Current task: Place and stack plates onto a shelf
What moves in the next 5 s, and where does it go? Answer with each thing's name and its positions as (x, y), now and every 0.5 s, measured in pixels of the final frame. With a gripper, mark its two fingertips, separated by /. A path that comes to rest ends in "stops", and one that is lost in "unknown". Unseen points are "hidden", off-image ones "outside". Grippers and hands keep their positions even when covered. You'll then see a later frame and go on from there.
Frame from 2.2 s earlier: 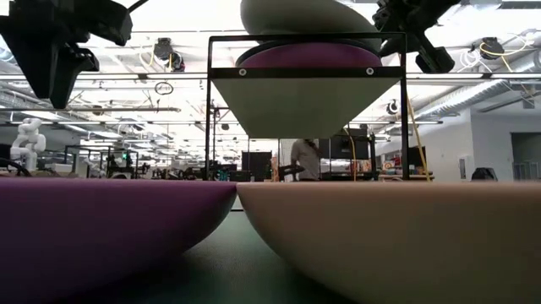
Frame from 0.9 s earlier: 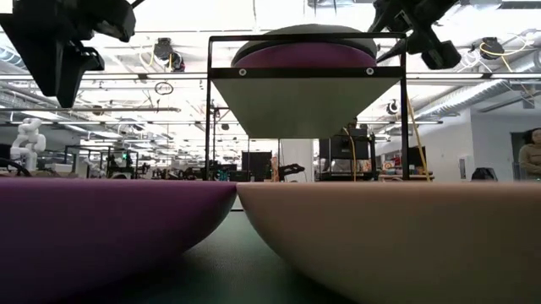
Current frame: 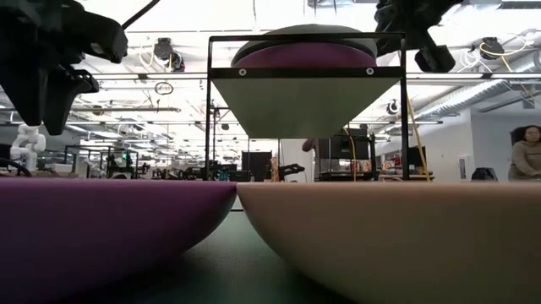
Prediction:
grey-blue plate: hidden hidden hidden hidden hidden hidden (19, 61) (44, 10) hidden hidden hidden
robot's left gripper: (56, 136)/(33, 126) (24, 135)/outside (4, 170)/outside outside outside outside outside (40, 32)/(39, 30) outside outside outside
robot's right gripper: (364, 62)/(364, 62) (357, 30)/(357, 30) (363, 5)/(363, 5) (365, 3)/(365, 3) (365, 4)/(365, 4) (367, 7)/(367, 7) (375, 21)/(375, 21) (369, 45)/(369, 45) (373, 59)/(373, 59) (369, 39)/(369, 39) (380, 10)/(380, 10)

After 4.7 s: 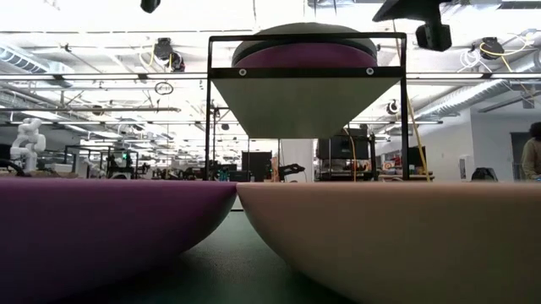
robot's left gripper: outside outside outside (241, 21)/(241, 20) (248, 69)/(249, 67) (254, 84)/(256, 82) (251, 88)/(254, 86) (255, 94)/(258, 92) (256, 102)/(258, 100) (255, 102)/(260, 98) (247, 104)/(261, 94)
robot's right gripper: (374, 23)/(374, 23) (381, 9)/(381, 9) (381, 9)/(381, 9) (381, 9)/(381, 9) (383, 5)/(383, 5) outside (396, 8)/(396, 8) (394, 14)/(394, 14) (395, 17)/(395, 17) stops

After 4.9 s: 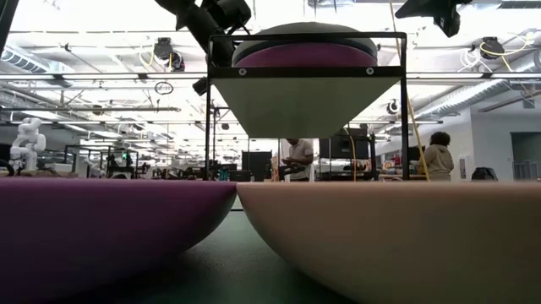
robot's left gripper: (250, 104)/(263, 94) (239, 95)/(258, 80) (232, 69)/(247, 51) (209, 35)/(221, 12) (205, 38)/(213, 14) (184, 54)/(192, 28) (179, 45)/(185, 16) stops
robot's right gripper: (396, 18)/(396, 18) (397, 20)/(397, 20) (402, 14)/(402, 14) (415, 20)/(415, 20) (470, 43)/(474, 50) (509, 68)/(525, 95) (529, 107)/outside outside (536, 138)/(525, 163) outside/(533, 183) outside/(539, 184)

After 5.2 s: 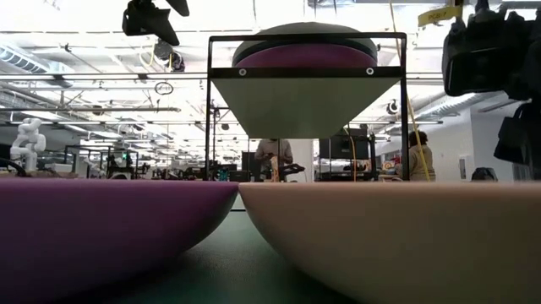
peach plate: (412, 238) (424, 123) (435, 78) (446, 32) (452, 4) hidden hidden hidden hidden (284, 8) (277, 14)
robot's left gripper: (177, 45)/(186, 16) (179, 46)/(187, 18) (179, 47)/(189, 20) (179, 47)/(188, 21) (164, 44)/(172, 17) (127, 63)/(132, 35) (122, 56)/(128, 23) (122, 56)/(128, 23) (122, 56)/(126, 23) (120, 55)/(126, 22) (115, 53)/(120, 18)
robot's right gripper: outside/(539, 189) outside outside outside outside outside outside (360, 1)/(360, 1) outside (328, 18)/(328, 18) (312, 67)/(312, 67)

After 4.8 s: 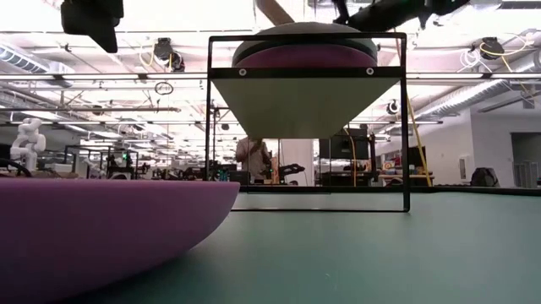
robot's left gripper: (115, 53)/(119, 18) (115, 53)/(120, 18) (116, 53)/(120, 19) (116, 53)/(120, 19) (116, 53)/(120, 19) (107, 71)/(112, 42) (98, 78)/(101, 47) (51, 68)/(63, 28) (4, 131)/(26, 100) (17, 141)/(51, 98) (2, 204)/(38, 175)
robot's right gripper: (315, 49)/(315, 49) (318, 84)/(318, 85) (329, 99)/(329, 99) (332, 101)/(332, 101) (331, 100)/(333, 102) (331, 92)/(334, 96) (334, 72)/(337, 76) (342, 50)/(345, 55) (361, 28)/(363, 33) (383, 22)/(384, 27) (384, 20)/(385, 26)

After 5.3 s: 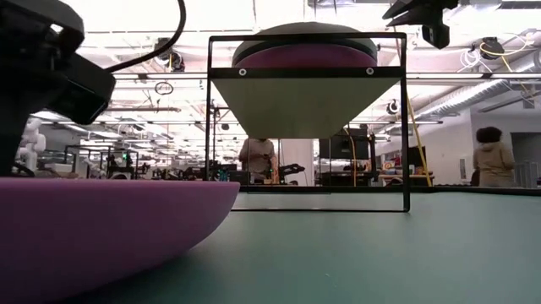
purple plate: (93, 232) (103, 232) (131, 100) hidden hidden hidden hidden (273, 4) (303, 17) (309, 33) (310, 37)
robot's left gripper: outside outside (15, 144)/(16, 142) outside outside outside outside (249, 26)/(249, 25) (249, 57)/(250, 56) (249, 67)/(252, 64) (247, 67)/(250, 64)

